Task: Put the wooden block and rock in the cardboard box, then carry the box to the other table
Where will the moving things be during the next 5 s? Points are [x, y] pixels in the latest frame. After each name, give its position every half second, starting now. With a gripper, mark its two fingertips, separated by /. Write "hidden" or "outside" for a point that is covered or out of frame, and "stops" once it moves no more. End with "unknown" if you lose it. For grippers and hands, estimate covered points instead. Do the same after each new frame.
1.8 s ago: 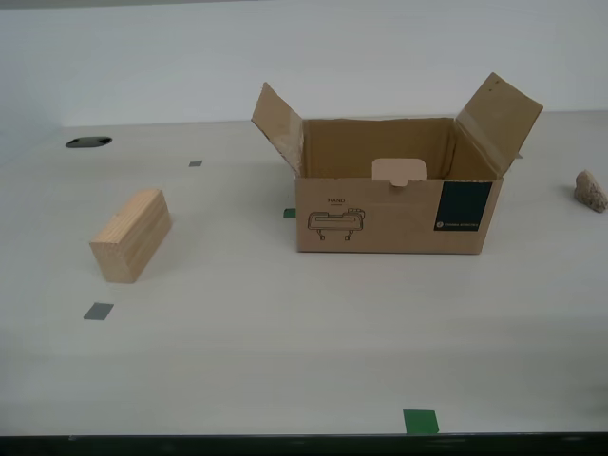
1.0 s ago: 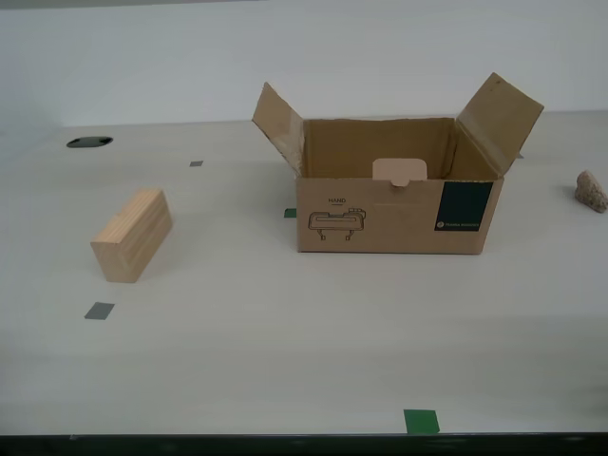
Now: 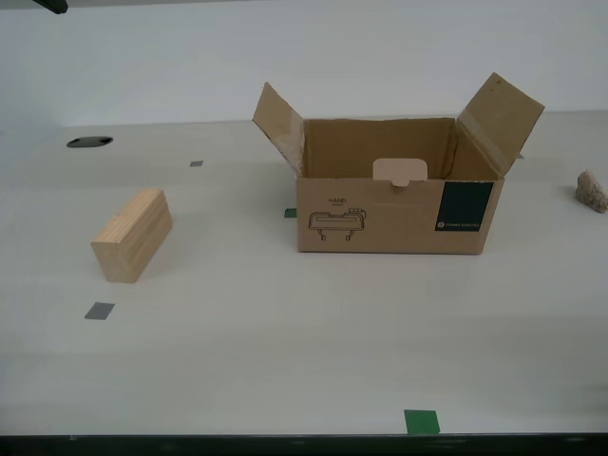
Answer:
left gripper: [58, 13]/[66, 11] [56, 17]/[64, 15] [54, 20]/[61, 18] [52, 23]/[60, 21] [51, 25]/[59, 23] [40, 27]/[70, 22] [25, 34]/[78, 23] [10, 41]/[84, 25] [24, 91]/[100, 78] [62, 135]/[130, 128] [95, 162]/[156, 158]

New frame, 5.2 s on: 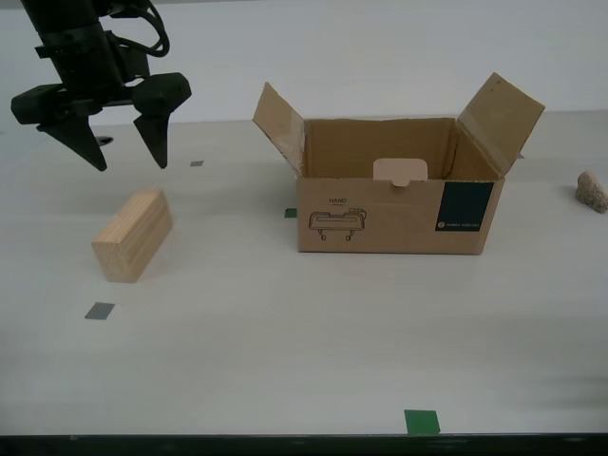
left gripper: [104, 170]/[163, 167] [102, 171]/[162, 169] [101, 172]/[161, 170] [100, 173]/[160, 171] [99, 174]/[159, 172] [97, 175]/[158, 173] [98, 175]/[158, 173] [98, 175]/[158, 173] [97, 176]/[157, 175] [94, 184]/[154, 183] [99, 195]/[158, 194]
right gripper: outside outside outside outside [589, 123]/[606, 126] [584, 140]/[606, 143] [580, 143]/[606, 146] [574, 161]/[606, 163] [568, 179]/[606, 181] [563, 188]/[606, 190] [561, 191]/[606, 193]

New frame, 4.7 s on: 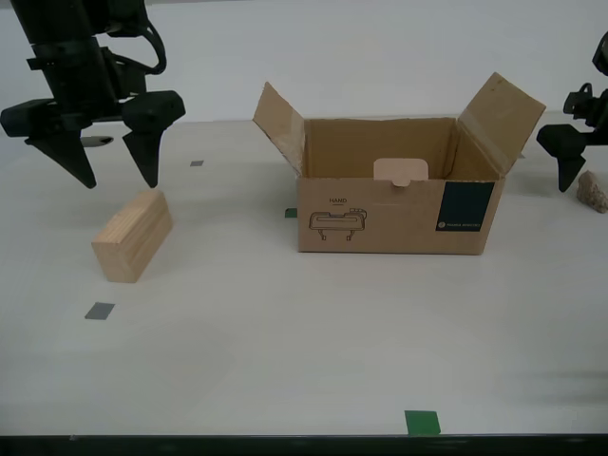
wooden block: [132, 235] [132, 235] [132, 235] [132, 235] [132, 235] [132, 235] [132, 235] [133, 235] [136, 236] [136, 236] [135, 208]
speckled rock: [591, 193] [591, 193] [591, 193] [591, 193] [591, 193] [591, 193] [591, 193] [591, 193] [591, 193] [593, 192] [597, 181]
left gripper: [92, 187]/[153, 186] [103, 200]/[162, 200] [114, 214]/[171, 214] [122, 226]/[179, 227] [118, 235]/[177, 237] [114, 237]/[173, 240] [117, 237]/[169, 240] [124, 235]/[162, 240] [127, 235]/[160, 239] [128, 235]/[159, 240] [126, 207]/[159, 212]
right gripper: [561, 191]/[606, 193] [561, 191]/[606, 193] [561, 191]/[606, 193] [562, 191]/[606, 193] [564, 190]/[606, 192] [567, 190]/[606, 190] [571, 189]/[602, 187] [572, 188]/[601, 186] [568, 188]/[602, 186] [575, 187]/[599, 181] [579, 176]/[602, 171]

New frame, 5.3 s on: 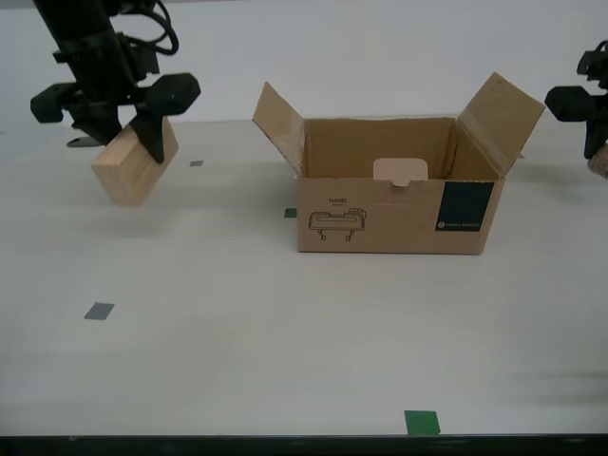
wooden block: [136, 158] [154, 82] [208, 61] [262, 41] [316, 20] [326, 43] [335, 67] [345, 91] stops
speckled rock: [604, 162] [606, 104] hidden hidden hidden hidden hidden [432, 78] [435, 82] [437, 86] hidden
left gripper: [128, 157]/[161, 162] [147, 81]/[178, 86] [202, 57]/[233, 60] [258, 32]/[287, 34] [313, 8]/[342, 9] [322, 36]/[350, 37] [331, 63]/[358, 65] [340, 91]/[366, 93] [340, 93]/[366, 95] stops
right gripper: [587, 158]/[606, 153] [595, 96]/[606, 93] outside outside outside outside outside [415, 53]/[437, 62] [417, 58]/[439, 66] [418, 63]/[442, 71] [416, 64]/[442, 75]

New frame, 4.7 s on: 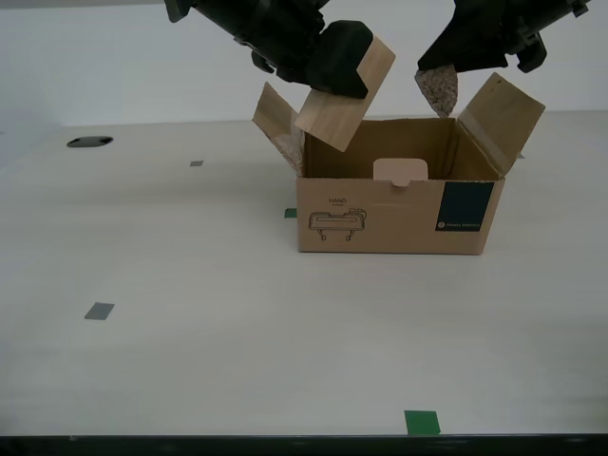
wooden block: [345, 93] [344, 95] [343, 97] [341, 99] [348, 143] [356, 189] stops
left gripper: [340, 94]/[366, 97] [339, 96]/[364, 99] [337, 98]/[363, 101] [336, 100]/[362, 103] [334, 78]/[367, 75] [332, 55]/[371, 46] [285, 22]/[326, 9] [235, 22]/[275, 0] [215, 63]/[254, 39] [219, 109]/[256, 86] [237, 115]/[274, 93]
right gripper: [419, 66]/[443, 73] [414, 63]/[442, 76] [409, 61]/[441, 78] [405, 59]/[441, 81] [407, 32]/[444, 59] [408, 5]/[446, 38] outside outside [527, 3]/[593, 24] [511, 53]/[575, 72] [482, 105]/[541, 124]

